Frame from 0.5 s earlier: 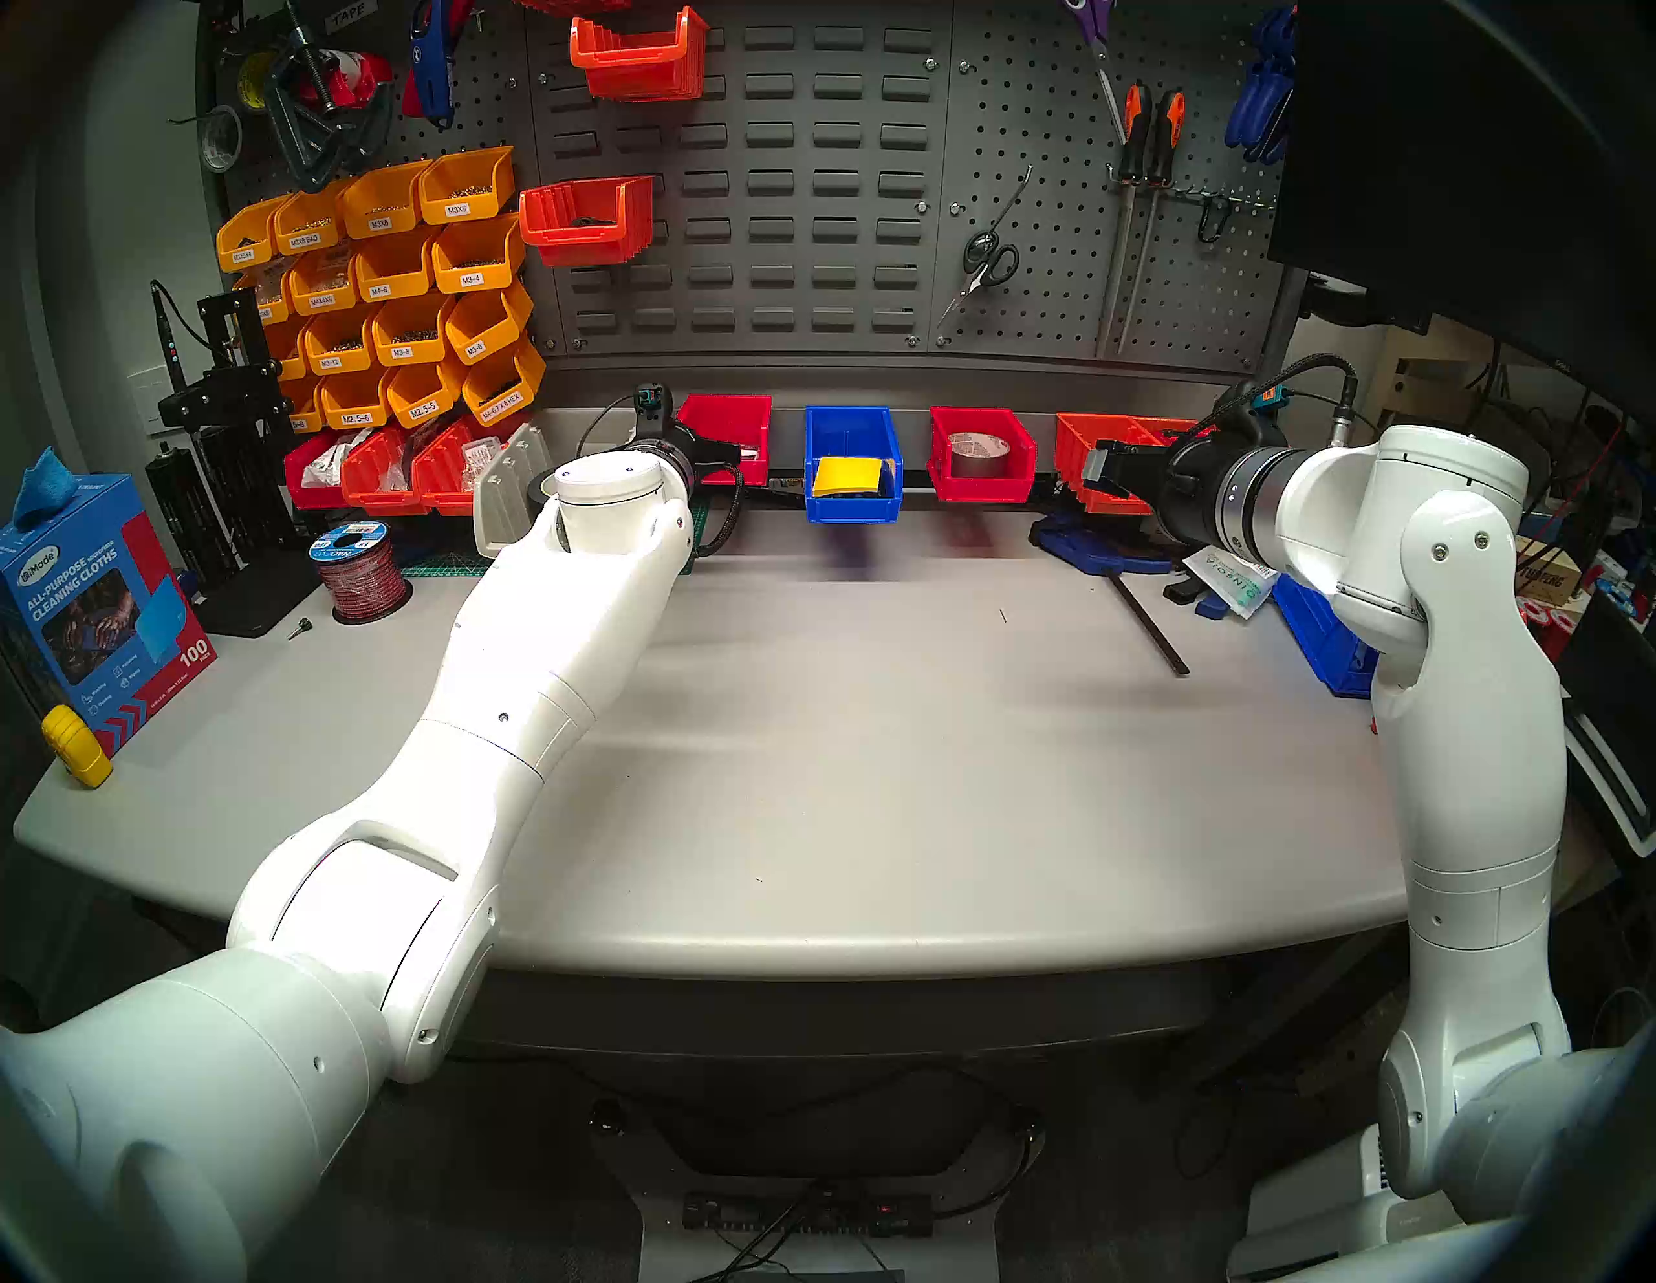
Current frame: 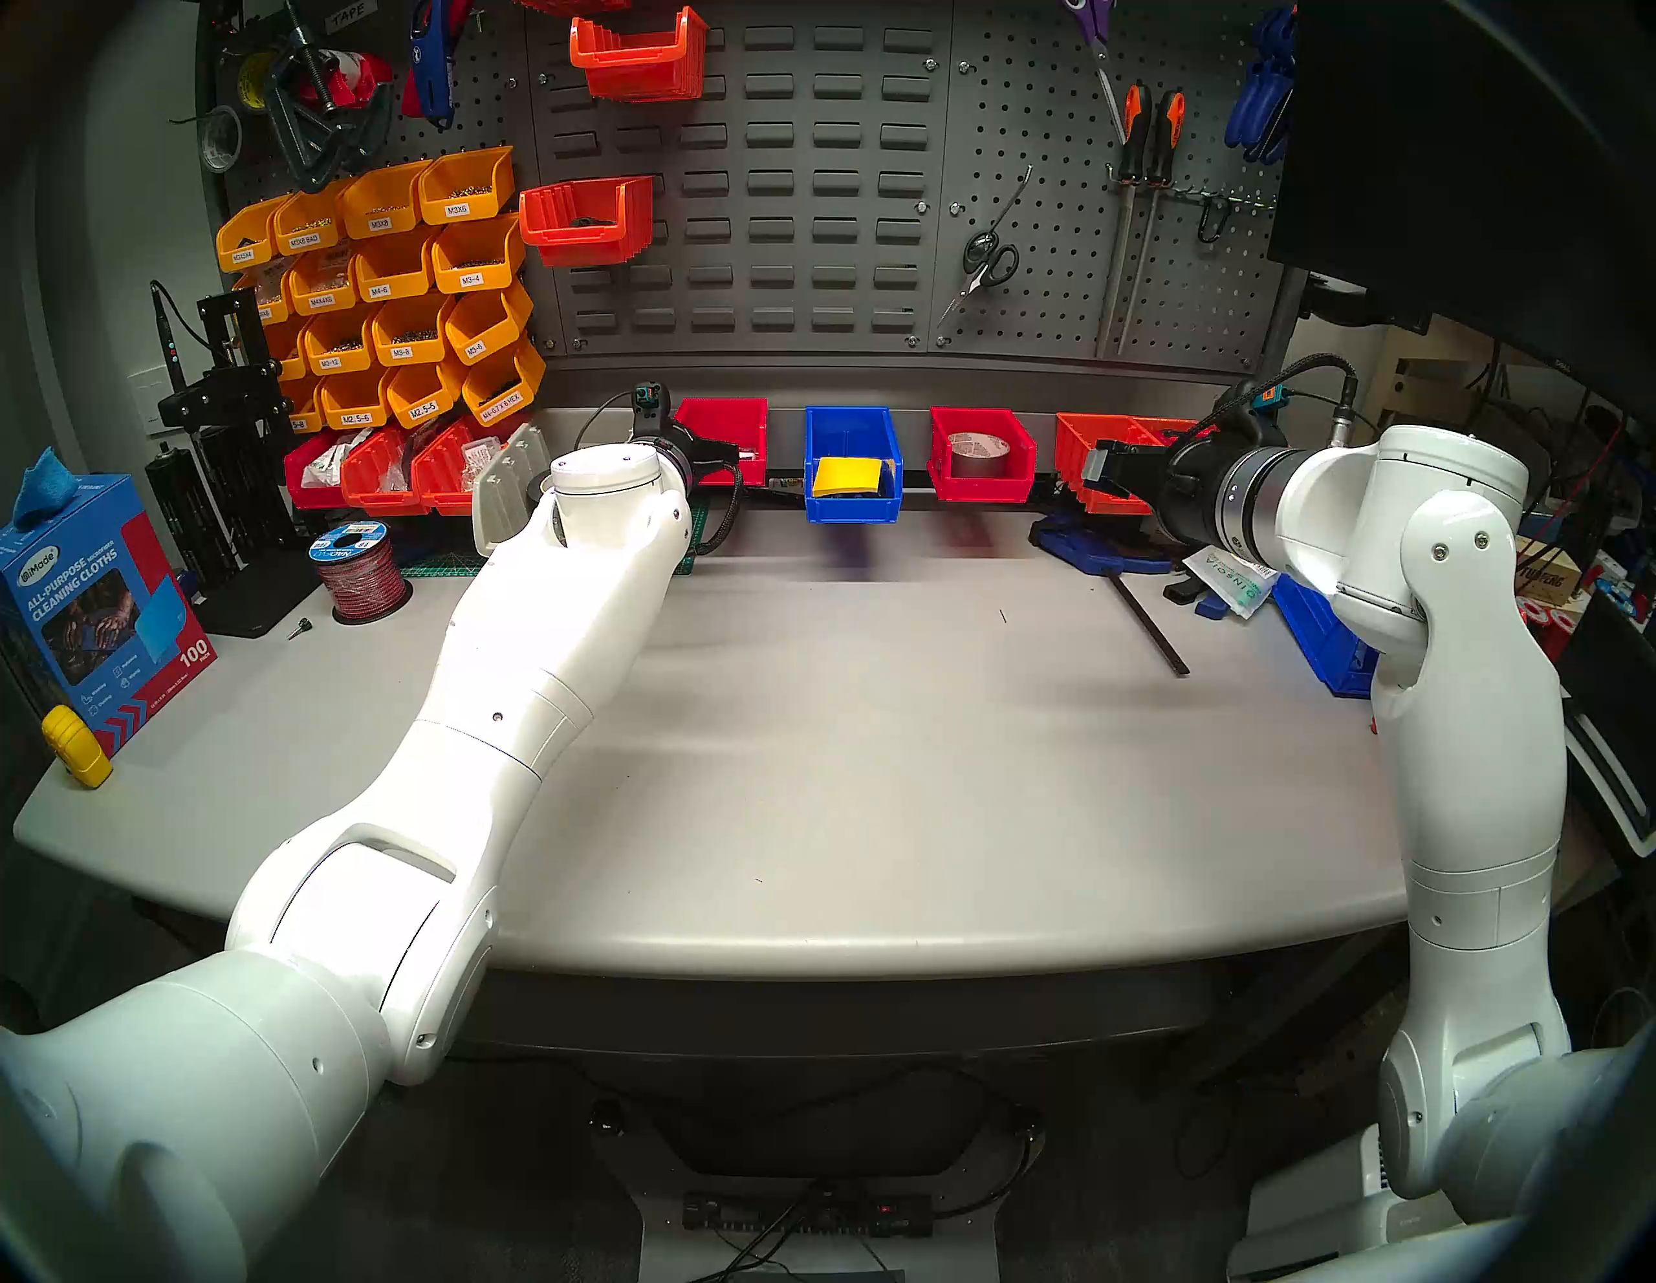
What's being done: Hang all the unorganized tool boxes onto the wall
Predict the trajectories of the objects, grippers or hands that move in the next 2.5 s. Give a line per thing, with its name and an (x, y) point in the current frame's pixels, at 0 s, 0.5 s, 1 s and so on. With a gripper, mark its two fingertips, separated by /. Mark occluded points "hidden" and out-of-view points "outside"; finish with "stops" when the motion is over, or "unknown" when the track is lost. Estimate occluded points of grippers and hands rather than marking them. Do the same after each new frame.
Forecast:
robot's left gripper: (677, 438)/(679, 438) (675, 440)/(677, 440) (678, 439)/(681, 439) (679, 437)/(684, 437) (662, 437)/(729, 433) (669, 407)/(738, 398)

